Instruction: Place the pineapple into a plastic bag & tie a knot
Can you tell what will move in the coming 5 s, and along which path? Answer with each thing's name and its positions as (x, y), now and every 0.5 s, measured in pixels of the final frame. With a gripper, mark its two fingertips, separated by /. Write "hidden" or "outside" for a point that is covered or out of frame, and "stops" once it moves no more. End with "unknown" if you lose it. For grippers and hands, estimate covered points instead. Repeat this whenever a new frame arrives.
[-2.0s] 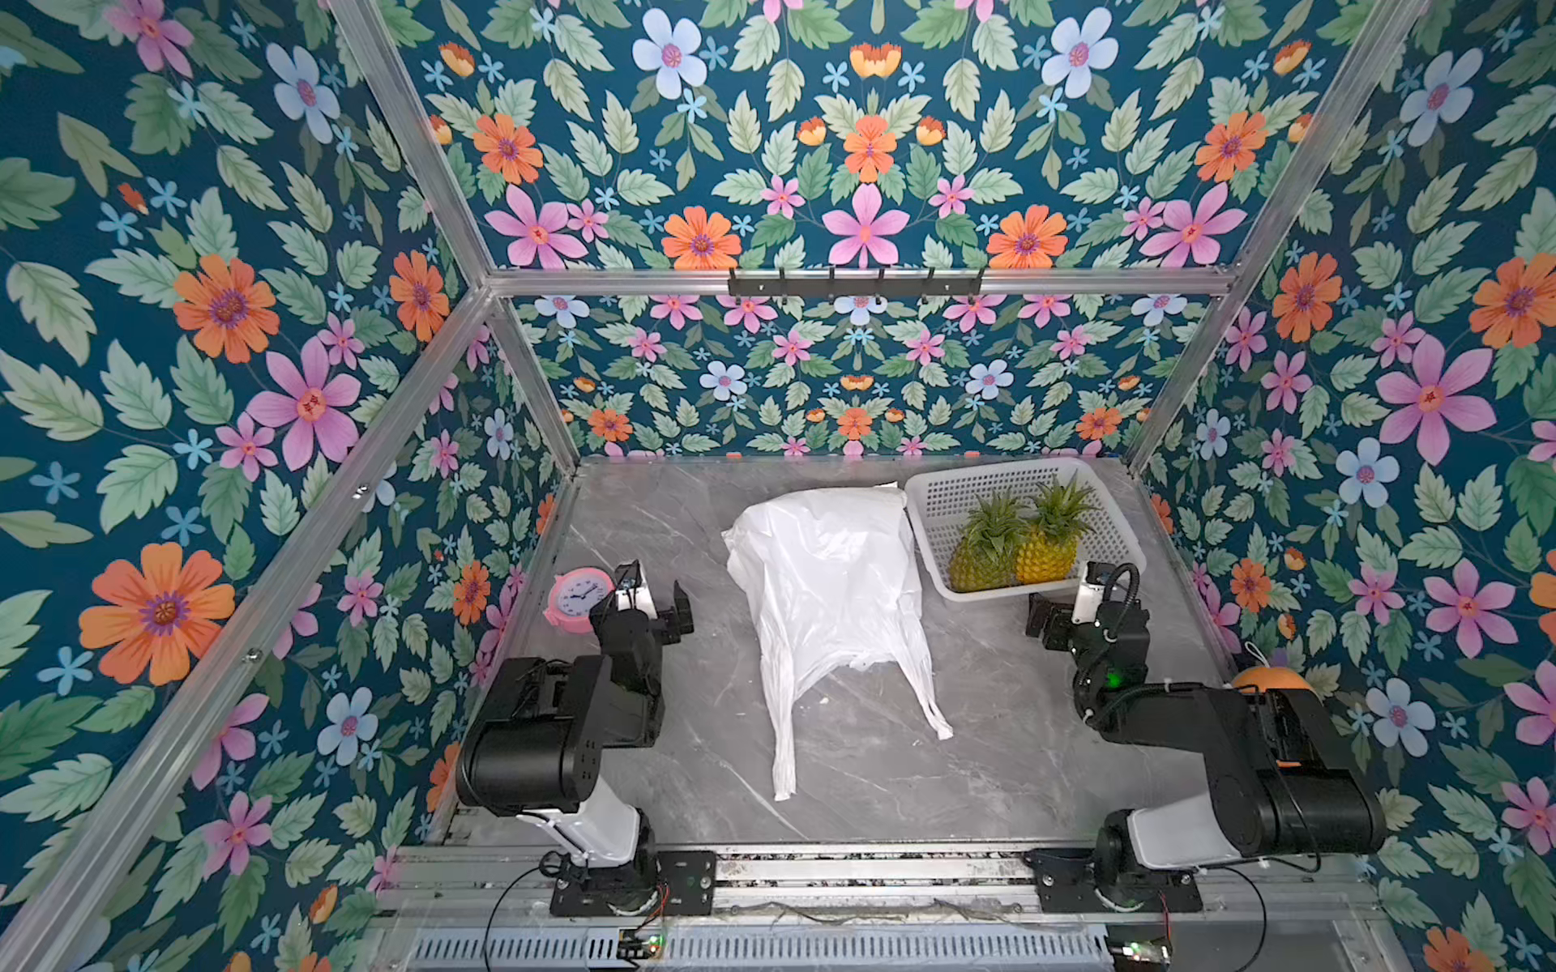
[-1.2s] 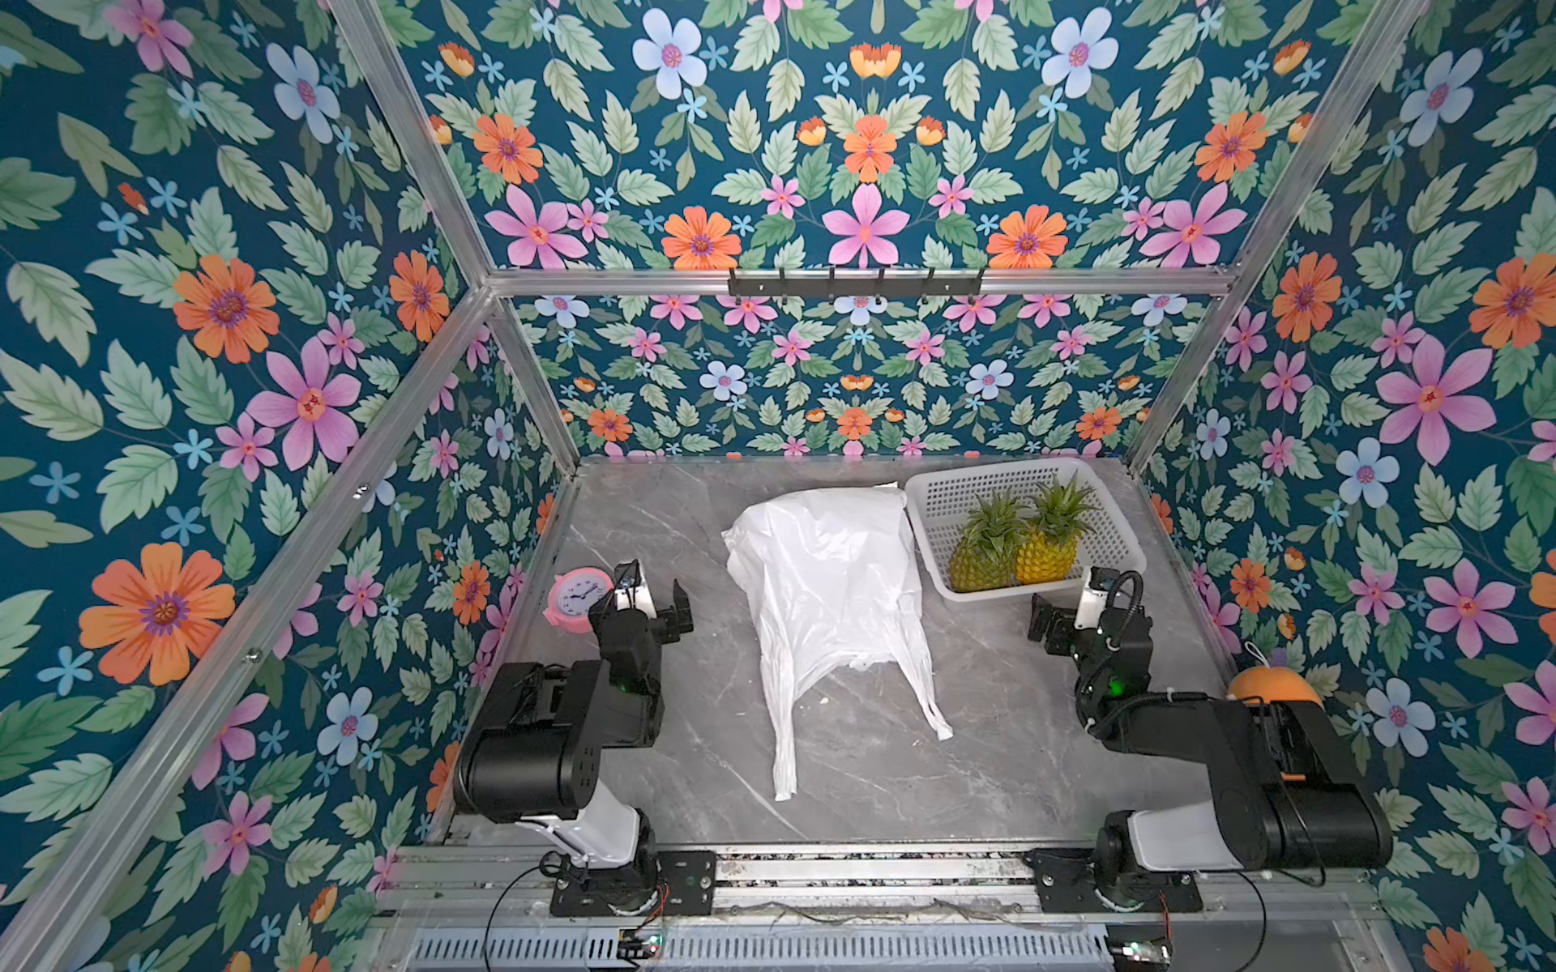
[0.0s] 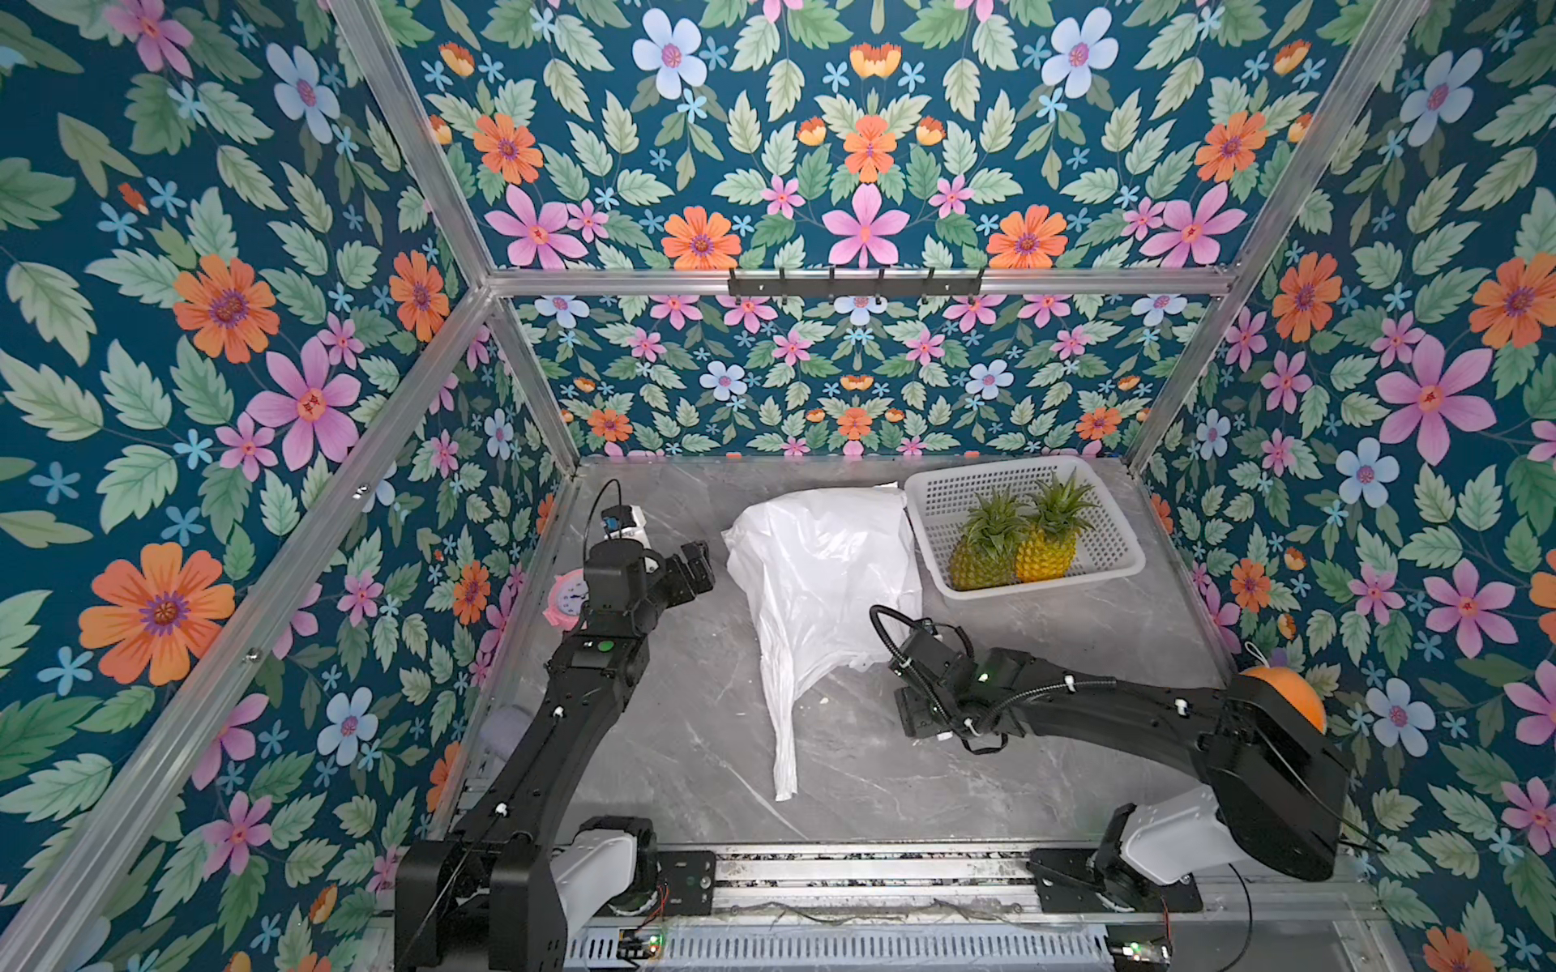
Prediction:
white plastic bag: (829, 590) (829, 590) (800, 535) (777, 502) (782, 497) (786, 496) (789, 496) (782, 498) (769, 508) (773, 526) (783, 529)
robot's left gripper: (649, 564)/(705, 546) (653, 568)/(710, 551) (699, 574)/(762, 573) (706, 617)/(769, 631) (705, 603)/(767, 624) (714, 569)/(754, 575) (708, 581)/(737, 584) (714, 557)/(716, 557) (707, 483)/(708, 483) (720, 445)/(722, 446) (737, 444)/(739, 444)
robot's right gripper: (905, 715)/(950, 703) (922, 709)/(929, 708) (881, 599)/(883, 599) (854, 533)/(855, 533) (860, 521)/(861, 521) (860, 528)/(861, 528) (861, 523)/(862, 523) (867, 533)/(867, 533) (923, 520)/(969, 524) (984, 530)/(1039, 541) (972, 522)/(1012, 531)

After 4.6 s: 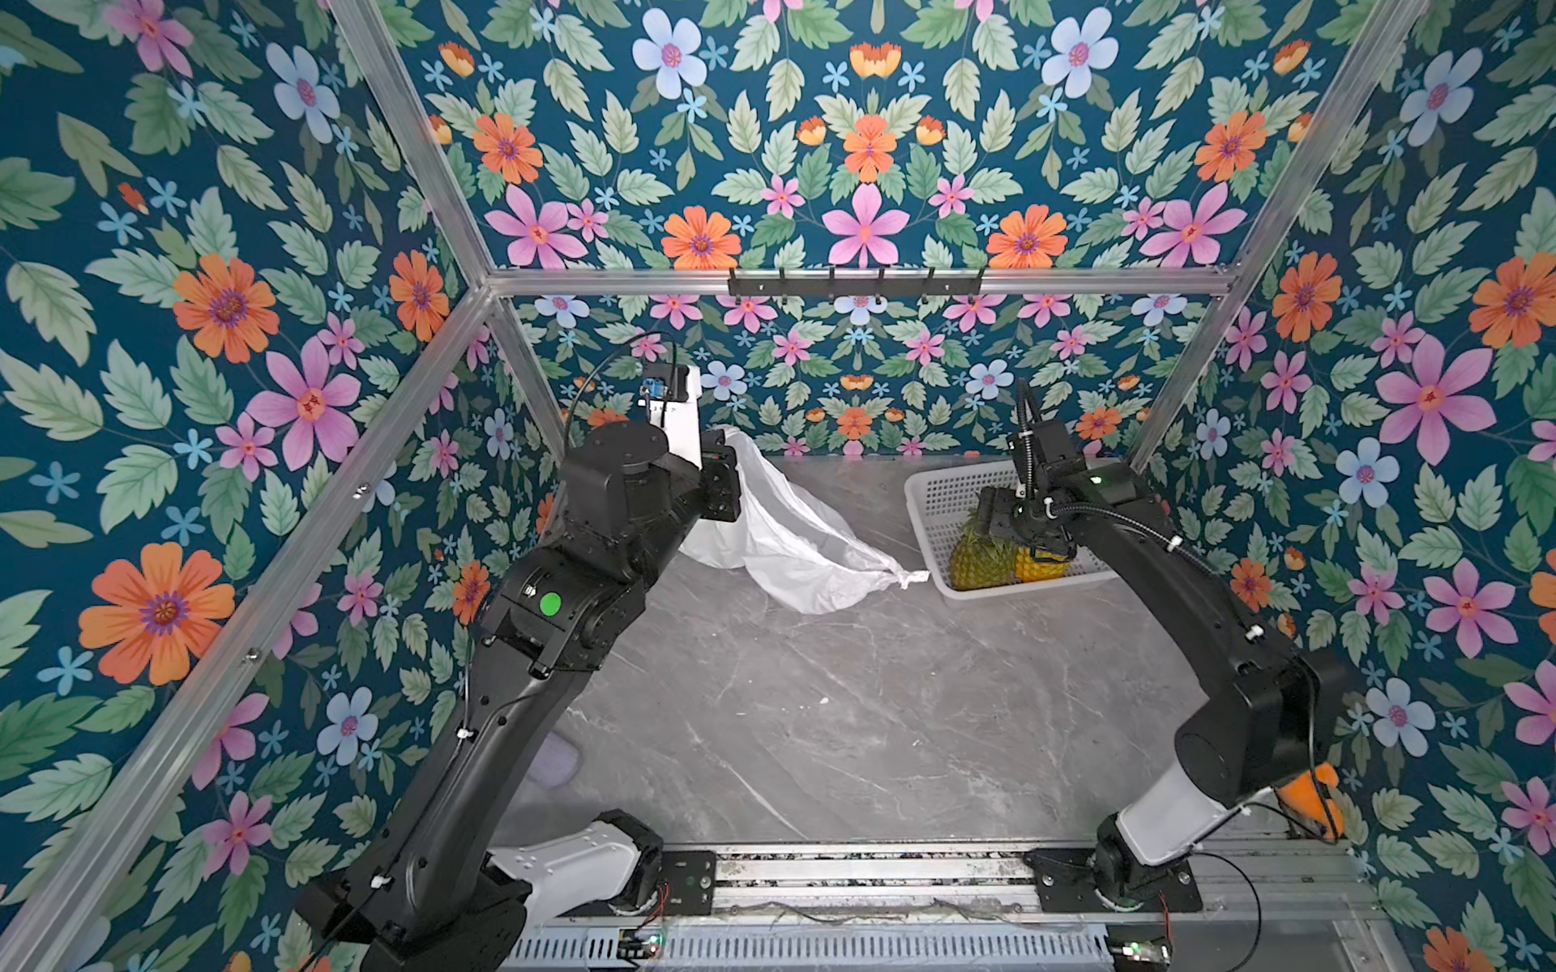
white plastic bag: (773, 530) (785, 529) (797, 527) (798, 530) (800, 529) (800, 532) (803, 533) (807, 537) (805, 531) (790, 533) (775, 542)
greenish pineapple: (985, 547) (985, 547) (985, 547) (985, 547) (981, 525) (954, 480) (864, 482) (833, 503) (828, 492) (828, 497) (817, 514)
robot's left gripper: (725, 438)/(728, 438) (738, 444)/(741, 445) (741, 444)/(744, 444) (744, 449)/(746, 449) (743, 450)/(745, 450) (745, 443)/(748, 444) (750, 446)/(752, 446) (750, 453)/(752, 453) (764, 454)/(766, 455) stops
robot's right gripper: (979, 523)/(1033, 535) (970, 520)/(1013, 530) (967, 490)/(1021, 502) (970, 508)/(1020, 520) (992, 521)/(999, 523) (981, 434)/(991, 435) (899, 442)/(904, 442) (884, 454)/(892, 454) (843, 460)/(854, 456) (820, 453)/(831, 450) (837, 481)/(848, 478)

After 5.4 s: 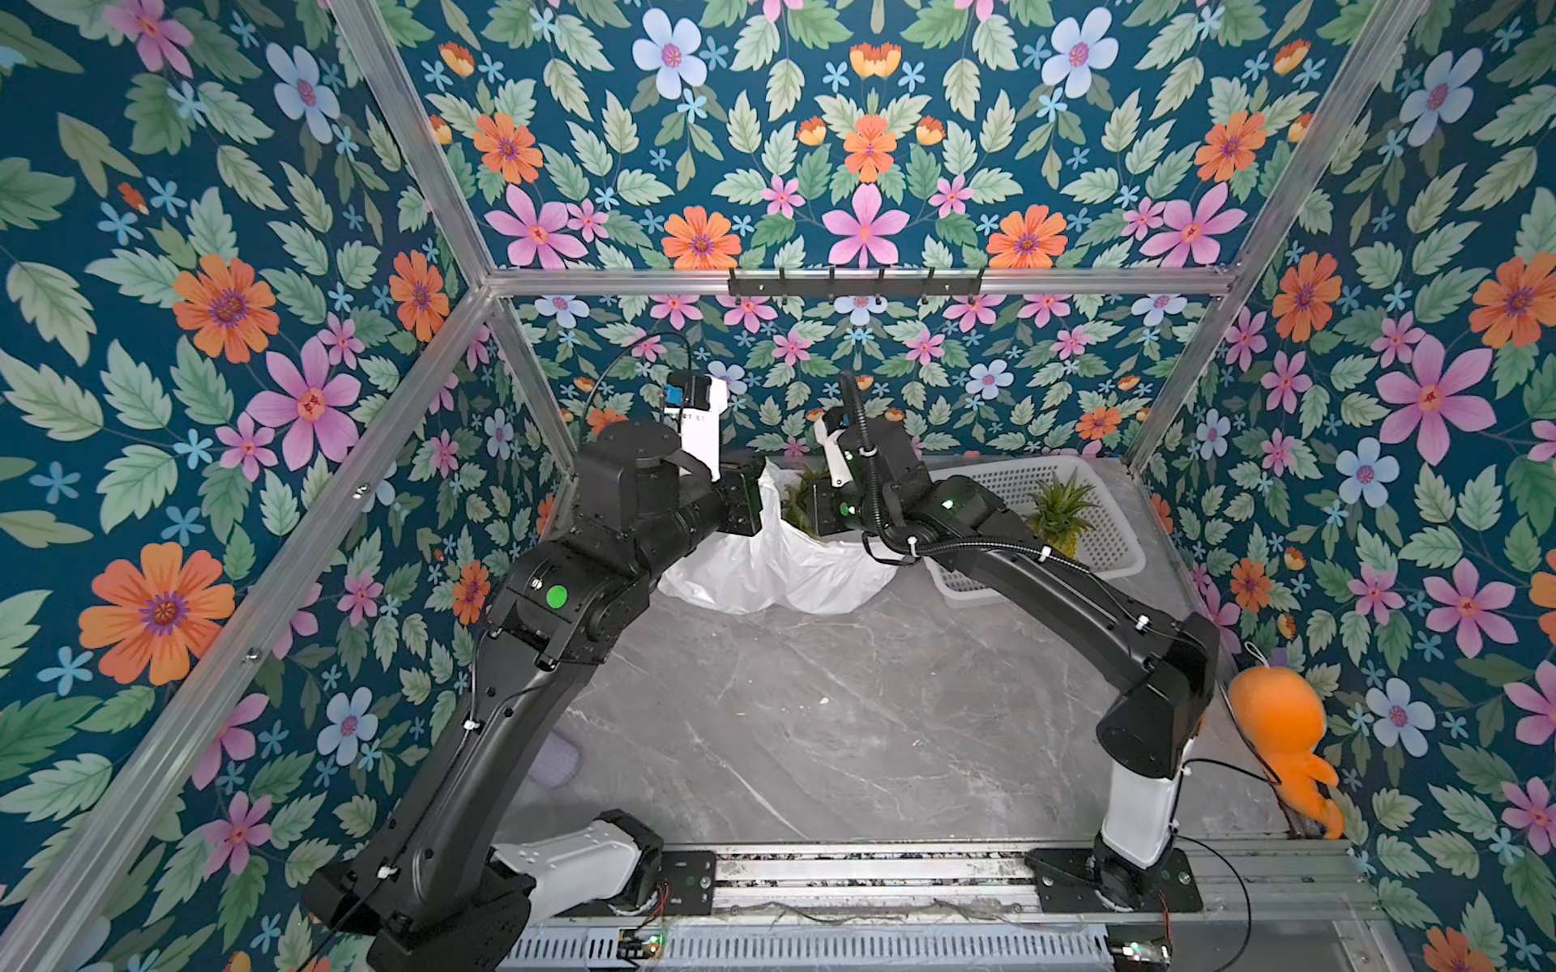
greenish pineapple: (800, 527) (802, 566) stops
yellow pineapple: (1050, 535) (1050, 535) (1050, 535) (1050, 535) (1050, 535) (1049, 534) (1039, 520) (1003, 492) (885, 503) (789, 546) (777, 531)
robot's left gripper: (767, 461)/(768, 461) (741, 516)/(742, 516) (733, 529)/(734, 529) (734, 526)/(736, 526) (732, 529)/(734, 529) (731, 528)/(732, 528) (729, 530)/(731, 530) stops
robot's right gripper: (801, 498)/(811, 497) (810, 550)/(820, 547) (799, 534)/(835, 525) (893, 479)/(951, 478) (1041, 499)/(1107, 518) (1033, 498)/(1085, 514) (1059, 493)/(1061, 493) (1028, 453)/(1035, 454) (885, 470)/(890, 468) (803, 512)/(808, 509) (799, 492)/(804, 490)

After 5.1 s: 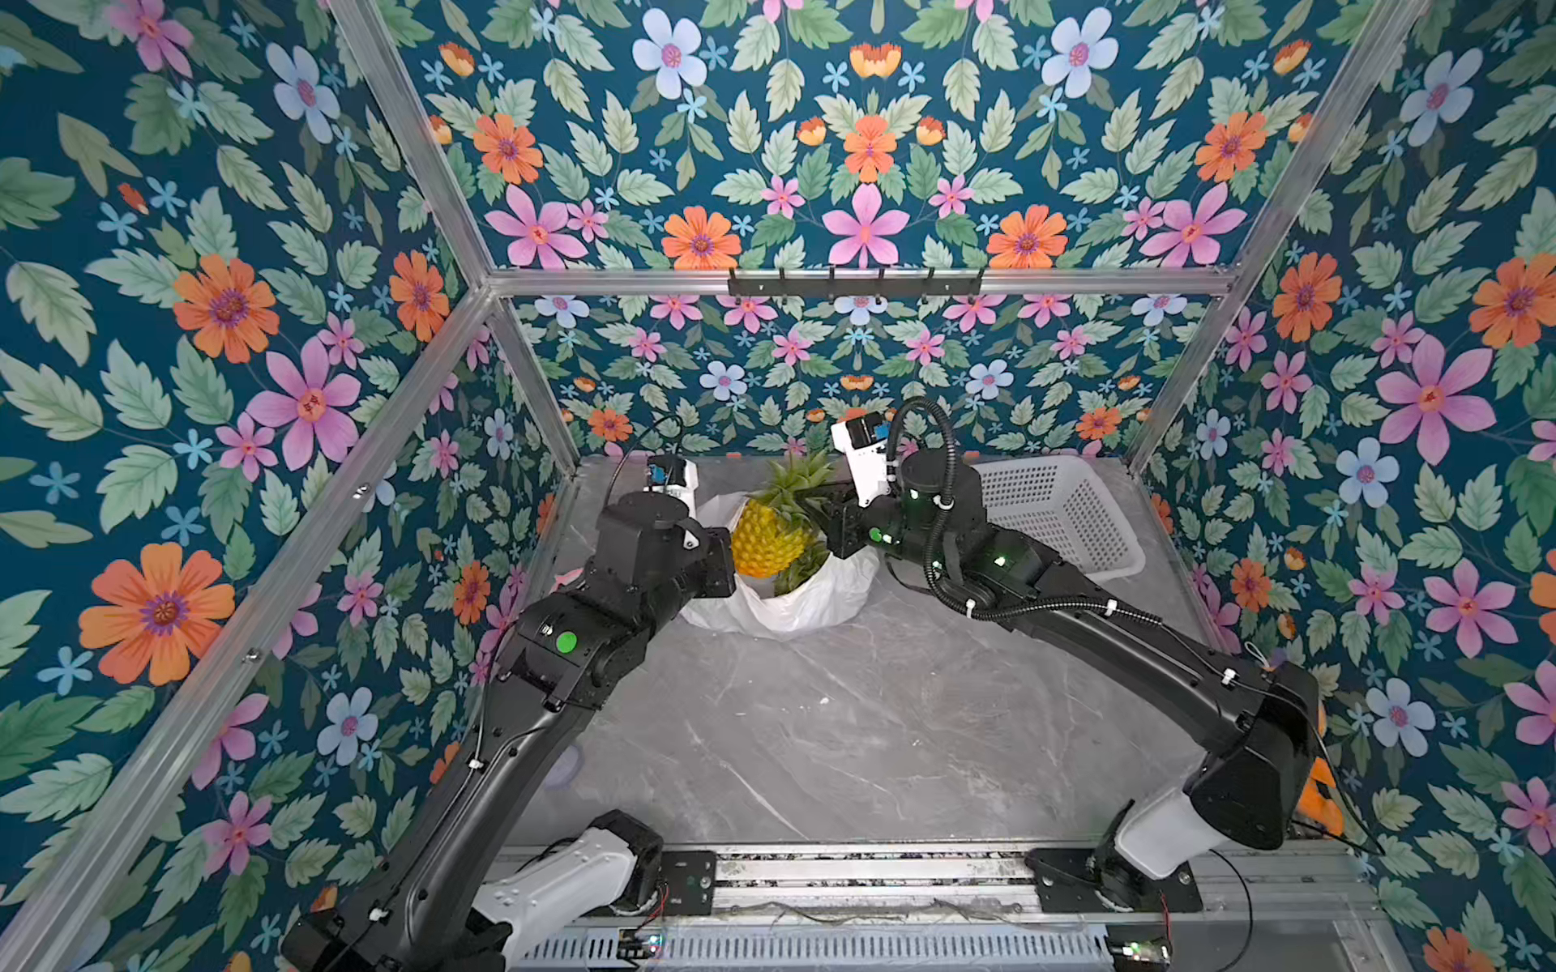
white plastic bag: (776, 571) (762, 585) (753, 597) (759, 595) (764, 588) (781, 570) (806, 581) (848, 602) (844, 599) (832, 605) (830, 600)
greenish pineapple: (805, 569) hidden hidden (802, 566) (801, 560) (799, 546) (830, 560) (893, 583) (885, 581) hidden hidden
yellow pineapple: (776, 527) (759, 561) (750, 577) (755, 581) (748, 579) (741, 573) (777, 590) (822, 612) (822, 603) hidden hidden
robot's left gripper: (723, 538)/(724, 538) (724, 537)/(725, 537) (721, 540)/(722, 540) (714, 547)/(716, 546) (713, 544)/(714, 544) (704, 505)/(706, 505) (737, 498)/(739, 498) (769, 524)/(771, 525) (774, 510)/(776, 510) stops
robot's right gripper: (798, 495)/(803, 492) (763, 555)/(769, 551) (744, 572)/(770, 552) (785, 506)/(824, 487) (793, 479)/(815, 470) (866, 441)/(868, 440) (914, 468)/(915, 468) (915, 509)/(935, 498) (834, 531)/(872, 483) (763, 552)/(786, 501) (748, 522)/(753, 507)

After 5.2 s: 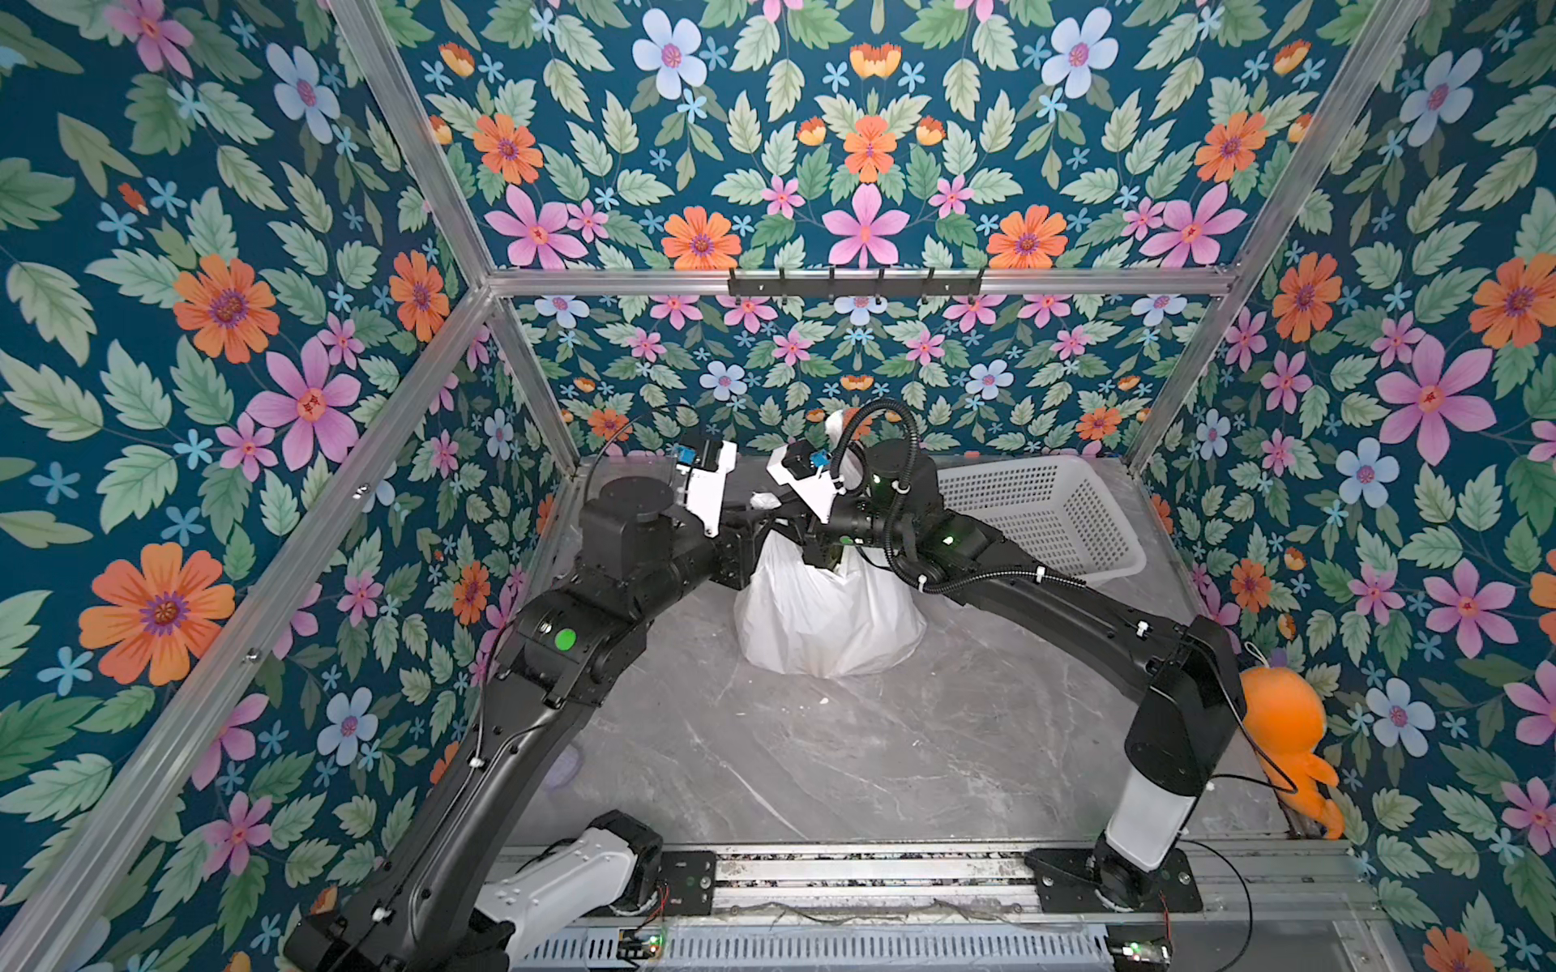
white plastic bag: (829, 598) (835, 594) (836, 594) (836, 594) (836, 595) (836, 586) (836, 583) (834, 581) (846, 552) (852, 575) (844, 581)
greenish pineapple: hidden hidden hidden hidden hidden hidden hidden hidden (866, 530) (887, 568) (878, 576)
robot's left gripper: (748, 508)/(776, 517) (737, 549)/(793, 575) (769, 511)/(813, 543) (814, 513)/(825, 526) (812, 499)/(827, 515) (819, 510)/(820, 511) (820, 513)/(821, 514) (818, 516)/(819, 517) (802, 506)/(803, 507) (827, 519)/(828, 520) (836, 538)/(837, 538)
robot's right gripper: (753, 515)/(754, 512) (768, 498)/(769, 497) (771, 502)/(771, 501) (774, 495)/(776, 494) (775, 494)/(776, 494) (829, 453)/(864, 445) (867, 420)/(907, 423) (856, 418)/(861, 418) (926, 417)/(927, 416) (922, 528)/(923, 527) (873, 506)/(874, 505)

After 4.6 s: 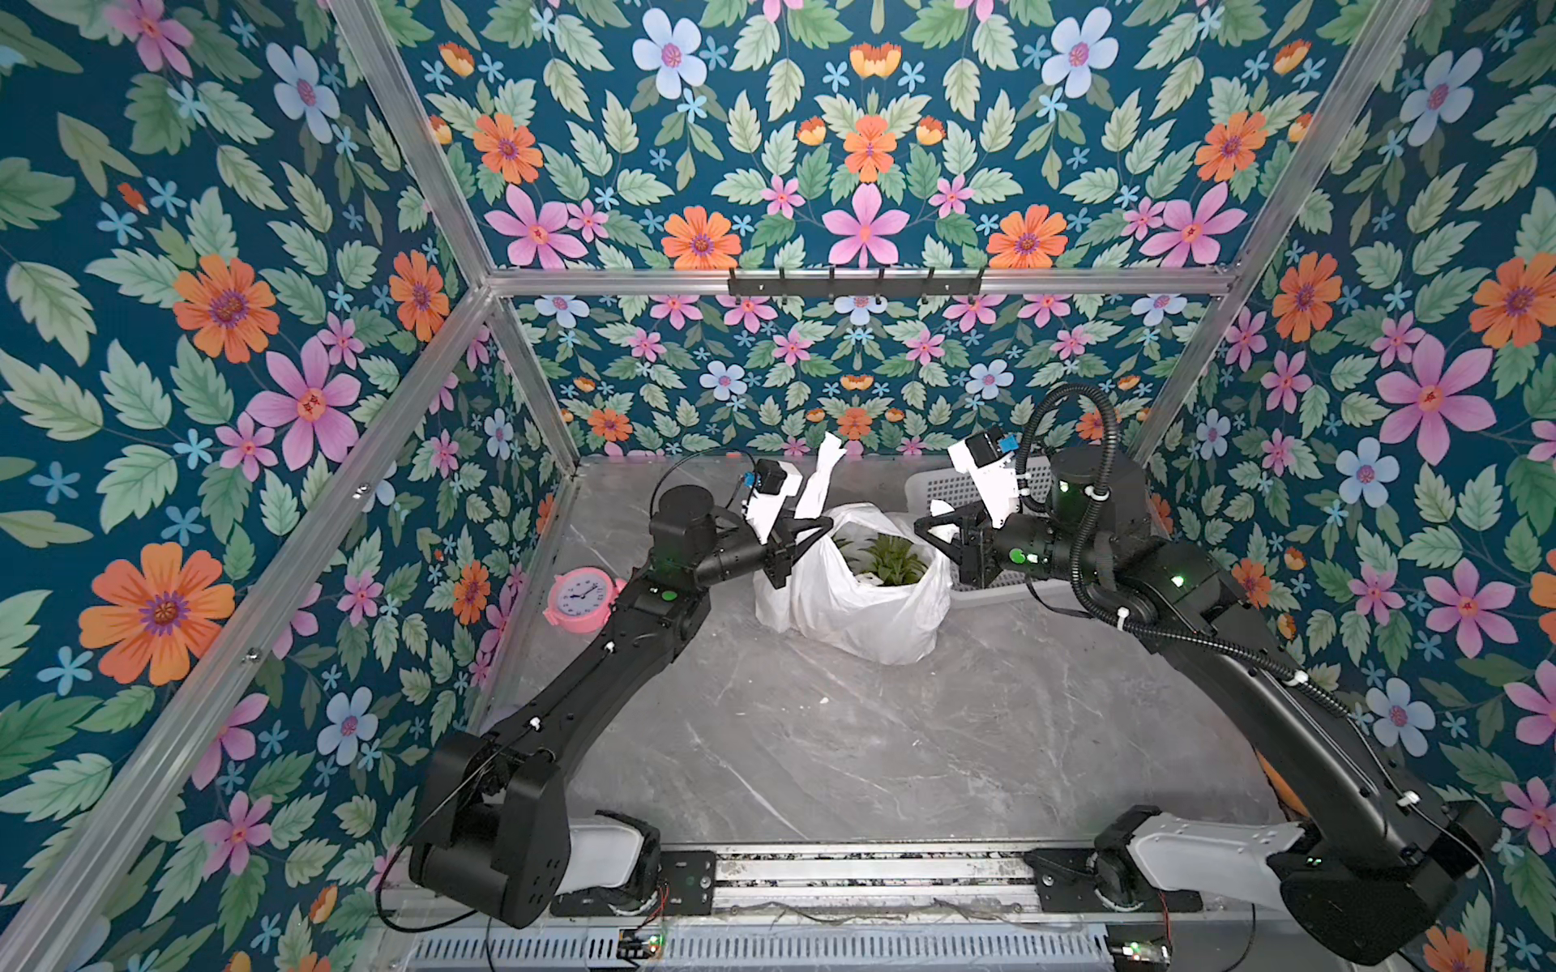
greenish pineapple: (892, 578) (875, 577) (863, 580) (855, 578) (850, 578) stops
robot's left gripper: (831, 522)/(832, 523) (837, 538)/(838, 539) (828, 521)/(834, 531) (822, 502)/(838, 527) (804, 504)/(819, 529) (823, 518)/(824, 519) (818, 518)/(827, 538) (816, 509)/(830, 540) (822, 521)/(824, 525) stops
robot's right gripper: (914, 527)/(915, 526) (856, 499)/(857, 498) (829, 494)/(830, 493) (821, 495)/(822, 494) (816, 495)/(816, 494) (803, 498)/(803, 497) (791, 492)/(792, 491) (782, 499)/(783, 499) (780, 504)/(780, 503) (812, 492)/(831, 475) (803, 459)/(824, 453)

